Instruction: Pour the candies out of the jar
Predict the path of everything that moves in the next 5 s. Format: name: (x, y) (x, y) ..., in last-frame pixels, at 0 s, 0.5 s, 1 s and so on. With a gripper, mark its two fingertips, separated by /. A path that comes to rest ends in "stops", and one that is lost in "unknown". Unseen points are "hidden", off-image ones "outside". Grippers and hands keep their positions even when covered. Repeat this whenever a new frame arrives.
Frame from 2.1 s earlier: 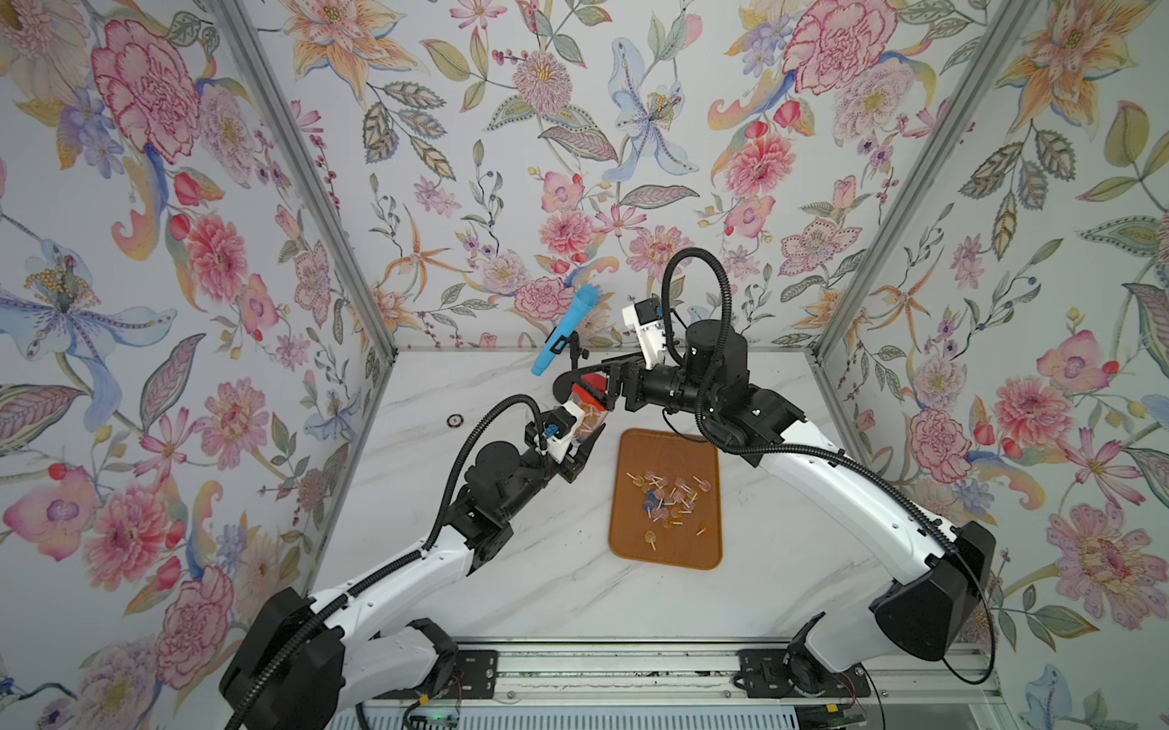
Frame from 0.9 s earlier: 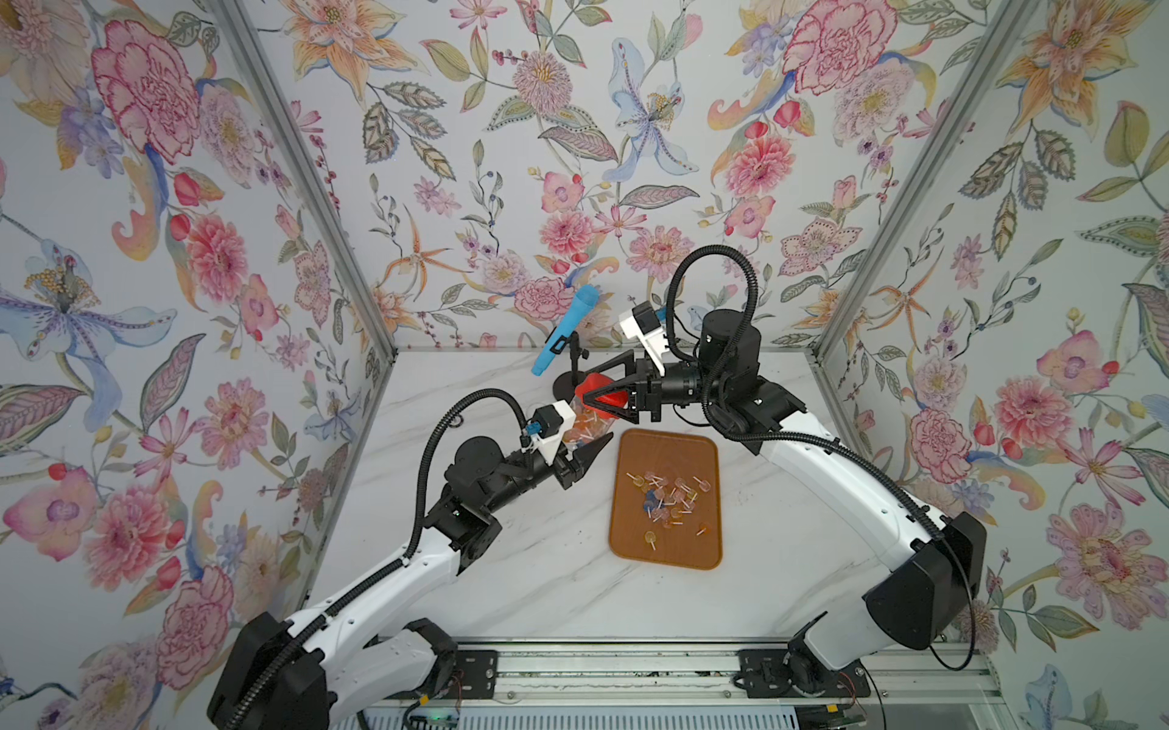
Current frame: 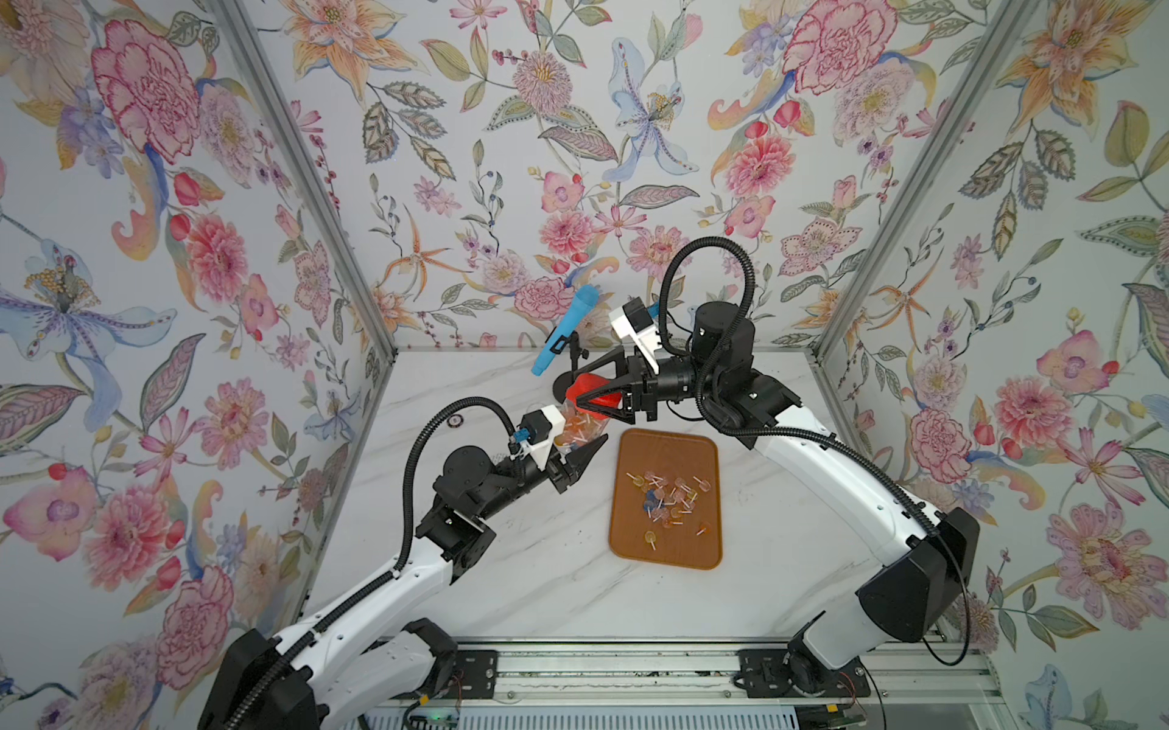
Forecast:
red jar lid: (592, 392) (588, 392) (587, 391) (589, 385) (586, 431) (566, 488) (561, 502) (564, 500) hidden hidden hidden
clear plastic candy jar: (581, 422) (577, 420) (576, 421) (571, 430) (533, 435) (502, 435) (497, 434) (503, 433) (540, 444) (593, 464) (640, 480)
robot's left gripper: (587, 411)/(608, 437) (578, 408)/(600, 433) (579, 410)/(600, 435) (582, 418)/(602, 443) (529, 438)/(556, 455) (492, 433)/(520, 442) (492, 432)/(520, 441) (497, 434)/(525, 444) (536, 444)/(561, 458) (591, 484)/(611, 503) (627, 484)/(644, 503)
robot's right gripper: (577, 400)/(575, 378) (568, 395)/(565, 375) (565, 398)/(568, 378) (570, 387)/(572, 370) (568, 429)/(584, 413) (537, 511)/(556, 495) (543, 498)/(568, 483) (556, 468)/(600, 453) (645, 406)/(693, 405) (693, 424)/(739, 431) (710, 430)/(757, 440)

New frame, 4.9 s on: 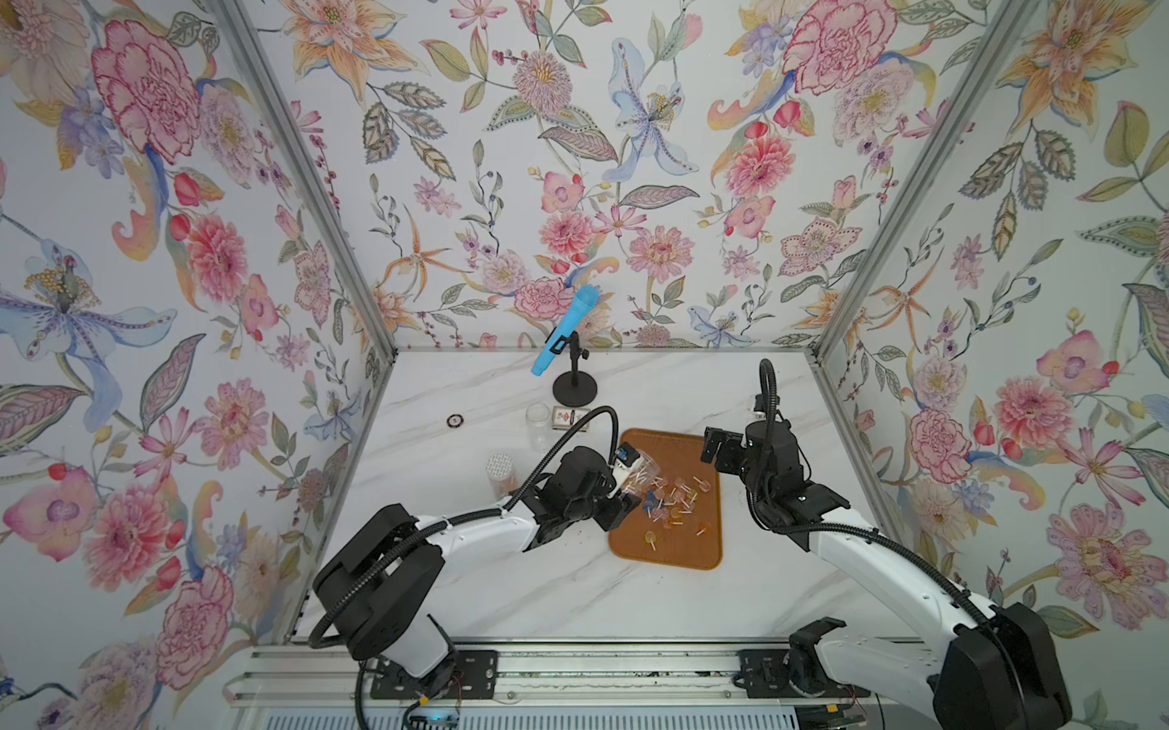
clear plastic candy jar: (636, 480) (650, 477) (659, 472) (666, 469) (668, 471) (665, 473) (647, 466) (602, 435) (584, 441) (578, 442) (563, 436)
robot's left gripper: (622, 483)/(640, 502) (633, 486)/(648, 507) (631, 481)/(644, 503) (631, 484)/(642, 508) (627, 486)/(637, 510) (624, 489)/(634, 514) (616, 467)/(629, 491) (590, 434)/(609, 456) (575, 433)/(596, 455) (573, 432)/(599, 459) (516, 430)/(562, 452)
robot's right gripper: (708, 430)/(755, 439) (723, 428)/(768, 442) (732, 431)/(774, 450) (734, 428)/(775, 448) (743, 433)/(783, 455) (732, 434)/(770, 454) (704, 426)/(734, 440) (625, 406)/(642, 405) (581, 418)/(594, 411) stops

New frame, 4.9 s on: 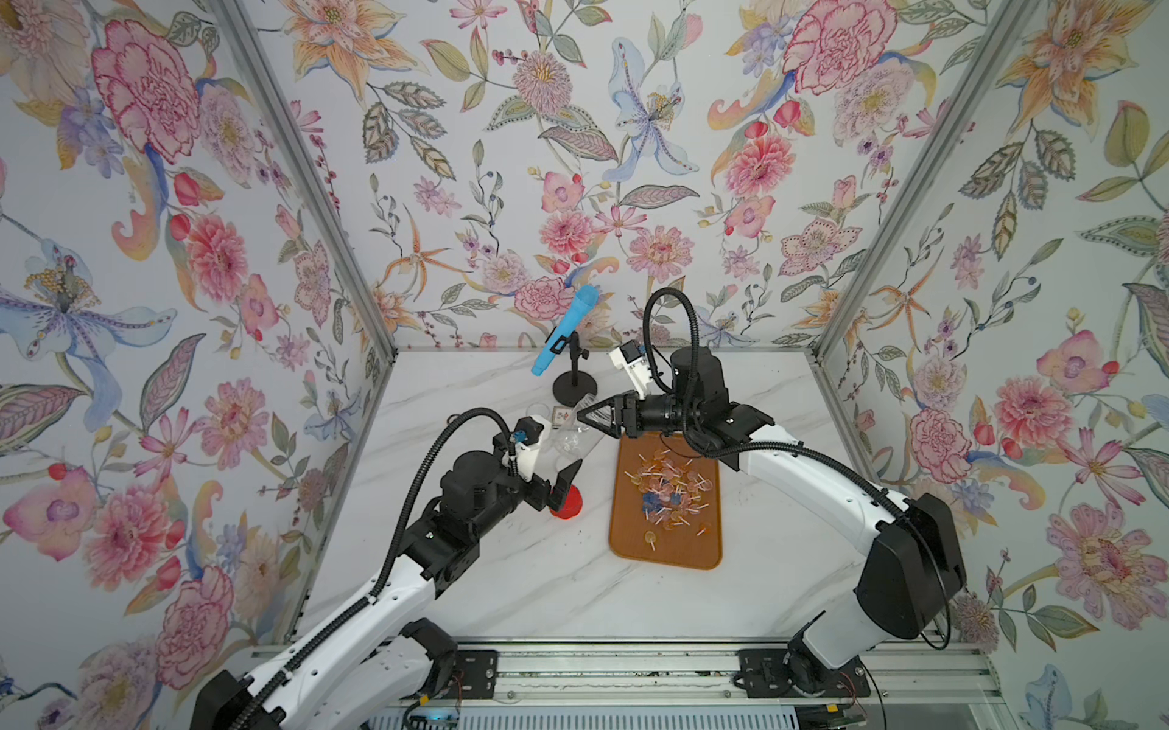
clear plastic candy jar: (568, 434) (544, 443) (535, 451) (533, 453) (533, 453) hidden hidden hidden hidden (533, 453) (533, 453)
clear candy jar with transparent lid: hidden (504, 476) (504, 476) (504, 476) (504, 476) (504, 476) (504, 476) (504, 476) (509, 470) (522, 453) (563, 394)
robot's left gripper: (536, 432)/(580, 461) (458, 424)/(508, 427) (439, 429)/(486, 424) (427, 431)/(474, 422) (406, 441)/(450, 425) (399, 442)/(441, 424) (401, 441)/(443, 424) (403, 444)/(444, 426) (412, 444)/(451, 428) (428, 431)/(465, 422) (489, 395)/(514, 404)
robot's right gripper: (578, 417)/(591, 412) (537, 455)/(556, 445) (525, 447)/(546, 432) (515, 450)/(542, 429) (512, 445)/(545, 421) (473, 482)/(504, 457) (477, 477)/(510, 453) (486, 475)/(514, 457) (490, 474)/(512, 461) (514, 436)/(535, 425) (568, 369)/(585, 364)

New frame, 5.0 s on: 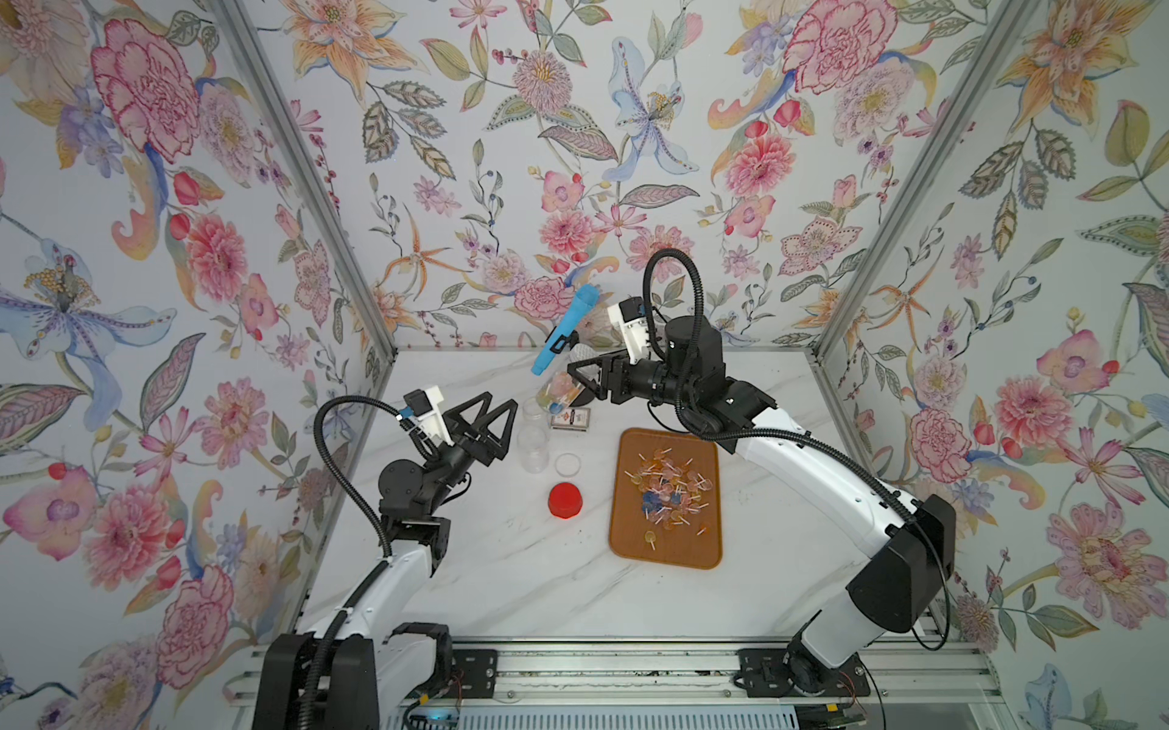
robot's left gripper: (489, 395)/(514, 404) (539, 384)/(551, 407) (569, 388)/(582, 417) (573, 387)/(587, 416) (576, 390)/(587, 411) (577, 390)/(588, 410) (570, 389)/(587, 409) (567, 392)/(589, 412) (566, 390)/(588, 409) (589, 386)/(596, 408) (593, 396)/(601, 419)
robot's right gripper: (568, 369)/(585, 364) (595, 374)/(605, 368) (592, 382)/(599, 375) (592, 386)/(597, 380) (591, 383)/(596, 377) (589, 376)/(599, 369) (594, 350)/(612, 358) (579, 359)/(594, 367) (577, 357)/(588, 362) (592, 361)/(597, 347) (580, 380)/(594, 358)

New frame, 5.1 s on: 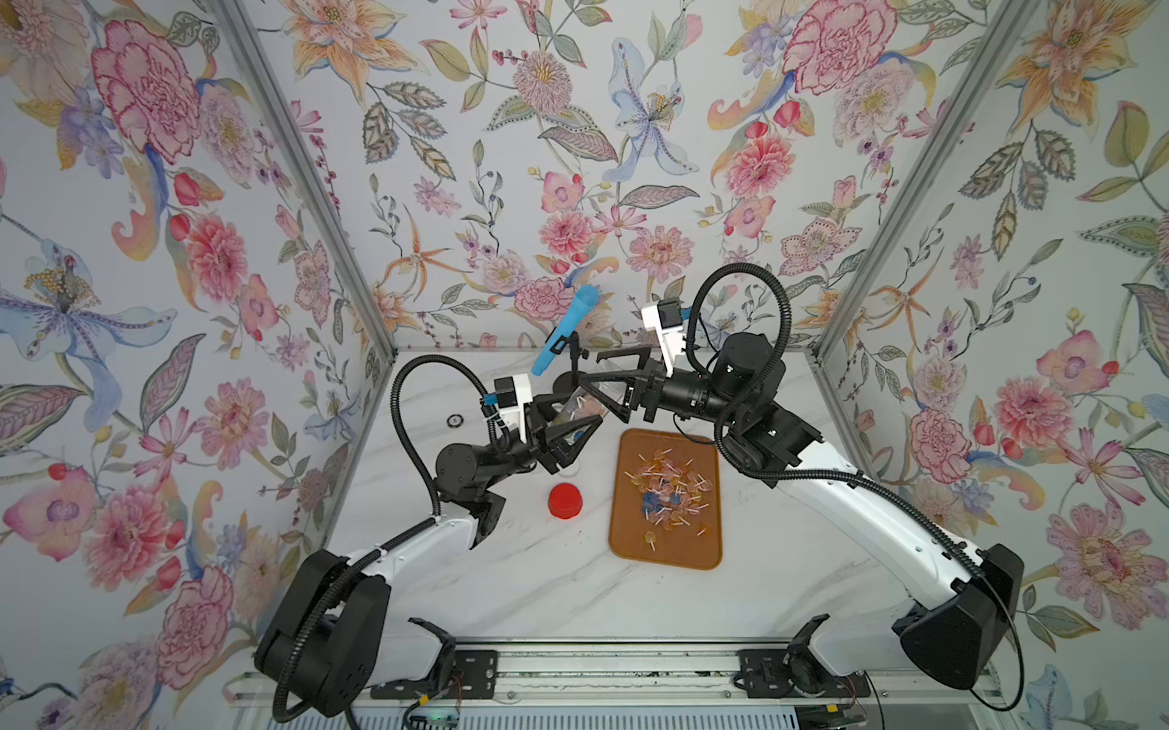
robot's left gripper: (590, 395)/(600, 418) (570, 392)/(591, 413) (566, 396)/(590, 416) (566, 397)/(590, 417) (569, 395)/(592, 415) (580, 394)/(599, 419) (577, 398)/(598, 422) (555, 402)/(582, 422) stops
robot's right gripper: (582, 379)/(598, 358) (584, 358)/(606, 356) (575, 361)/(597, 363) (577, 361)/(592, 364) (574, 360)/(589, 359) (579, 370)/(586, 354) (577, 377)/(596, 355) (568, 368)/(594, 364) (560, 373)/(579, 373) stops

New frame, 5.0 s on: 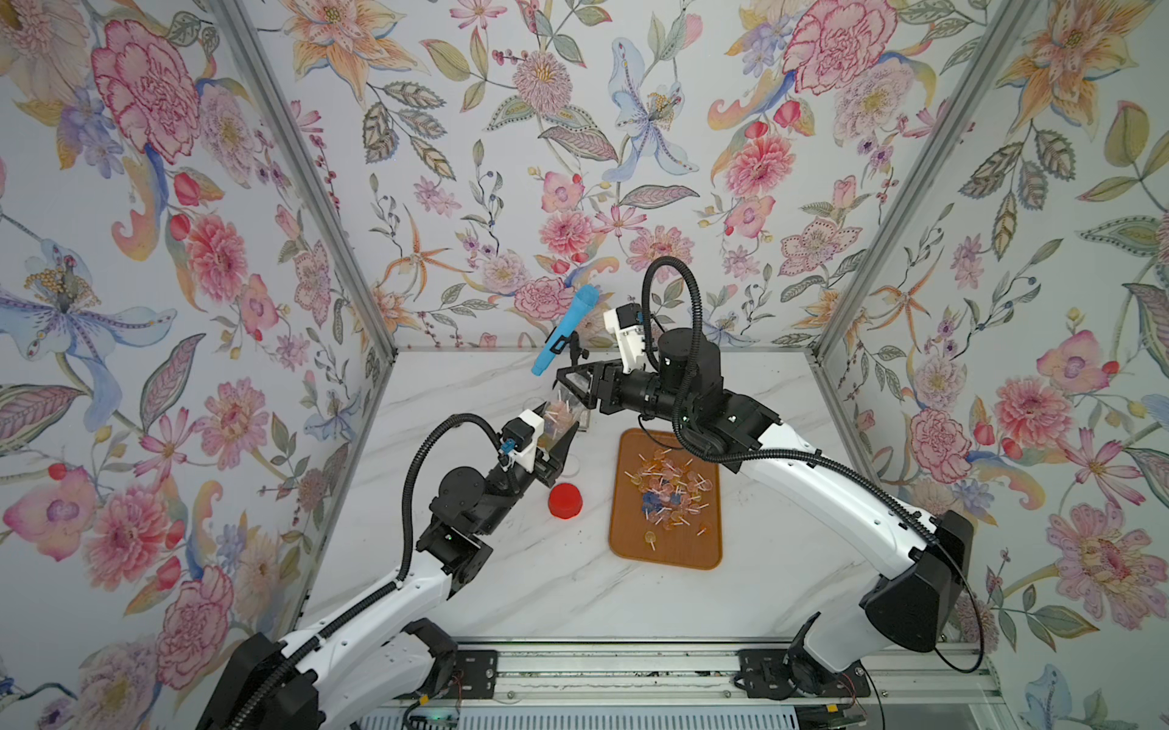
robot's right gripper: (558, 374)/(576, 371) (571, 381)/(574, 365) (568, 384)/(584, 362) (564, 367)/(591, 360) (559, 367)/(576, 365) (562, 375)/(568, 360) (567, 396)/(573, 362) (569, 367)/(595, 356) (562, 368)/(586, 364) (562, 370)/(578, 368) (575, 397)/(575, 373)

